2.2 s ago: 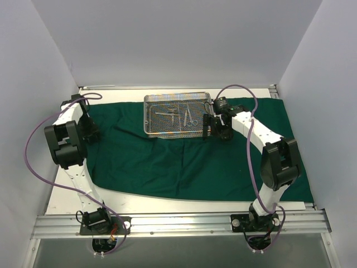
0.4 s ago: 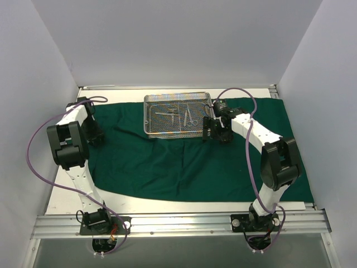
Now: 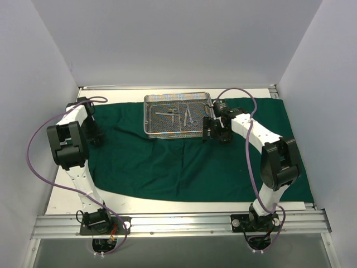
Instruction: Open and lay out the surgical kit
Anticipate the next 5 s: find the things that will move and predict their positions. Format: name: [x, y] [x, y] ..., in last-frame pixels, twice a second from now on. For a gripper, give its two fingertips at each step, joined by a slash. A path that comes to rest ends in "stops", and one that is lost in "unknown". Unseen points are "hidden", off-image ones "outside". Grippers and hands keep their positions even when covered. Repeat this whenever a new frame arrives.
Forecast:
green surgical cloth: [196, 150] [196, 150] [190, 150] [187, 151] [183, 152] stops
wire mesh tray: [178, 115] [178, 115] [178, 115] [179, 115] [179, 116] [179, 116] [179, 115] [180, 115] [186, 115] [192, 115] [194, 116]
long steel tweezers: [167, 114] [167, 114] [167, 114] [167, 114] [167, 114] [167, 114] [166, 114] [168, 113] [175, 113] [182, 112] [185, 112]
steel scissors: [173, 115] [173, 115] [173, 115] [173, 115] [173, 116] [173, 116] [172, 115] [174, 115] [181, 115] [187, 115] [190, 114]
flat steel scalpel handle: [168, 114] [168, 114] [168, 114] [168, 114] [168, 114] [168, 114] [167, 114] [169, 113] [176, 112] [183, 111] [186, 111]
short steel tweezers: [185, 118] [185, 118] [185, 118] [185, 118] [185, 118] [185, 118] [184, 117] [186, 117] [194, 118] [202, 119] [205, 119]
ring-handled steel forceps: [191, 116] [191, 116] [191, 116] [191, 116] [191, 117] [191, 116] [190, 116] [192, 115] [200, 116] [207, 117] [210, 118]
left gripper: [95, 146]/[98, 145] [94, 146]/[96, 145] [71, 151]/[74, 150] [79, 144]/[88, 140] [87, 136]/[103, 130] [94, 130]/[114, 123] [99, 128]/[117, 123] [102, 127]/[119, 124] [100, 129]/[118, 127] [98, 132]/[117, 130] [98, 133]/[118, 130]
right gripper: [204, 141]/[224, 143] [204, 141]/[224, 143] [198, 135]/[218, 135] [203, 131]/[222, 131] [208, 126]/[227, 127] [211, 123]/[230, 124] [209, 124]/[227, 123] [209, 124]/[227, 122] [216, 123]/[234, 123] [222, 122]/[241, 123] [220, 114]/[239, 118]

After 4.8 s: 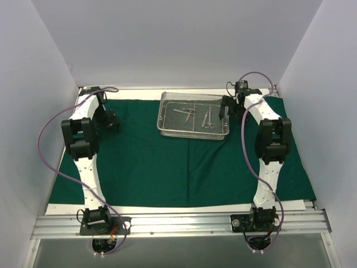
wire mesh tray: [194, 116] [194, 116] [194, 116] [193, 116] [192, 116] [192, 116] [191, 116] [187, 114] stops
long steel tweezers: [185, 112] [185, 112] [185, 112] [184, 112] [184, 112] [184, 112] [184, 112] [179, 111] stops
steel scissors: [190, 114] [190, 114] [190, 114] [189, 114] [189, 114] [189, 114] [188, 114] [184, 113] stops
flat steel scalpel handle: [186, 111] [186, 111] [186, 111] [185, 111] [185, 111] [185, 111] [185, 111] [181, 110] stops
short steel tweezers: [205, 119] [205, 119] [205, 119] [204, 119] [204, 119] [204, 119] [204, 119] [200, 118] stops
ring-handled steel forceps: [210, 118] [210, 118] [210, 118] [209, 118] [209, 118] [209, 118] [209, 118] [205, 116] [202, 115] stops
left gripper: [98, 133]/[118, 131] [98, 133]/[118, 129] [103, 126]/[120, 117] [98, 128]/[113, 117] [95, 130]/[109, 117] [105, 129]/[120, 118] [115, 128]/[132, 119] [111, 130]/[124, 118] [109, 130]/[122, 117] [107, 130]/[121, 118] [105, 130]/[120, 119]
right gripper: [220, 119]/[240, 121] [220, 109]/[239, 114] [244, 112]/[261, 122] [245, 115]/[262, 124] [245, 118]/[261, 126] [237, 121]/[256, 126] [229, 123]/[250, 126] [225, 120]/[245, 123] [223, 118]/[243, 122] [224, 123]/[245, 127] [228, 131]/[249, 135]

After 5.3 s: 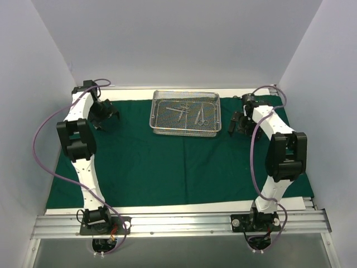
wire mesh tray: [185, 113] [185, 113] [185, 113] [185, 113] [185, 113] [184, 111] [182, 107] [195, 113] [204, 131] [171, 143] [148, 155]
long steel tweezers: [177, 110] [177, 110] [177, 110] [177, 110] [177, 110] [175, 108] [174, 103] [187, 108] [197, 128] [164, 143] [140, 155]
steel scissors: [182, 112] [182, 112] [182, 112] [182, 112] [182, 112] [181, 110] [179, 106] [194, 110] [204, 129] [169, 143] [146, 154]
flat steel scalpel handle: [178, 109] [178, 109] [178, 109] [178, 109] [178, 109] [177, 106] [176, 102] [189, 107] [198, 126] [165, 141] [141, 153]
short steel tweezers: [198, 116] [198, 116] [198, 116] [198, 116] [198, 116] [196, 115] [195, 113] [210, 120] [224, 141] [196, 151] [173, 156]
ring-handled steel forceps: [202, 115] [202, 115] [202, 115] [202, 115] [202, 115] [201, 114] [200, 112] [215, 119] [229, 141] [201, 150] [177, 154]
left gripper: [103, 131]/[119, 120] [110, 133]/[127, 123] [123, 118]/[140, 110] [135, 116]/[152, 111] [146, 118]/[157, 116] [148, 115]/[154, 114] [148, 109]/[151, 109] [158, 114]/[162, 114] [165, 132]/[169, 133] [130, 153]/[134, 153] [108, 172]/[113, 170]
right gripper: [230, 136]/[252, 140] [229, 156]/[253, 161] [226, 133]/[248, 139] [218, 115]/[238, 120] [213, 115]/[228, 118] [212, 113]/[222, 114] [214, 109]/[218, 109] [231, 116]/[235, 117] [241, 134]/[245, 134] [205, 137]/[209, 136] [179, 141]/[183, 140]

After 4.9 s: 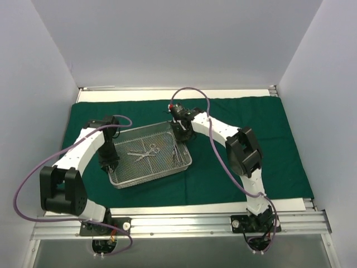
left gripper: [109, 170]/[113, 169] [104, 179]/[116, 174] [94, 159]/[116, 150] [115, 153]/[133, 153] [133, 148]/[148, 154] [141, 144]/[152, 149] [141, 146]/[152, 151] [135, 148]/[145, 152] [130, 151]/[140, 154] [134, 154]/[138, 156] [136, 152]/[139, 153]
right gripper: [180, 141]/[184, 140] [175, 142]/[183, 140] [161, 135]/[181, 132] [180, 130]/[201, 130] [197, 128]/[220, 129] [204, 130]/[227, 132] [205, 129]/[227, 132] [204, 129]/[227, 132] [203, 130]/[226, 133] stops

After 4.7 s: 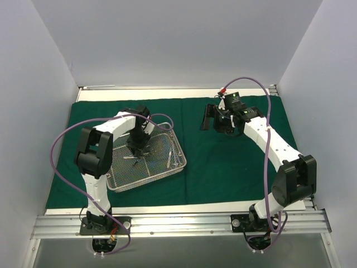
long steel tweezers: [136, 157] [139, 152] [147, 142] [179, 122] [185, 120] [188, 122] [193, 121] [206, 118] [236, 123] [254, 132] [256, 139]
left gripper: [135, 155]/[138, 156] [137, 151]/[139, 152] [147, 142]/[149, 143] [178, 126]/[178, 127] [185, 123]/[185, 125] [188, 125]/[188, 129] [187, 130]/[186, 133] [181, 127]/[178, 130] [161, 128]/[151, 130] [149, 132]/[133, 134] [147, 135]/[129, 137]
right gripper: [202, 130]/[225, 133] [201, 127]/[223, 130] [191, 125]/[210, 128] [179, 124]/[188, 127] [181, 122]/[186, 126] [183, 121]/[185, 122] [189, 118]/[190, 120] [202, 114]/[204, 116] [233, 121]/[236, 122] [252, 130]/[255, 131] [254, 137]/[257, 137]

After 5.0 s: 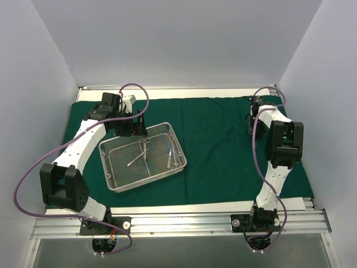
left gripper: [147, 136]/[128, 137] [145, 138]/[126, 140] [149, 143]/[131, 144] [155, 149]/[139, 150] [159, 154]/[145, 154] [152, 153]/[141, 153] [150, 152]/[142, 152] [151, 150]/[143, 150] [146, 148]/[143, 148] stops
right gripper: [254, 137]/[257, 137] [253, 138]/[259, 138] [246, 133]/[257, 135] [239, 127]/[252, 130] [231, 123]/[249, 125] [230, 125]/[249, 128] [229, 125]/[249, 129] [229, 126]/[248, 129] [229, 127]/[249, 131] [230, 128]/[250, 131] [231, 128]/[251, 133]

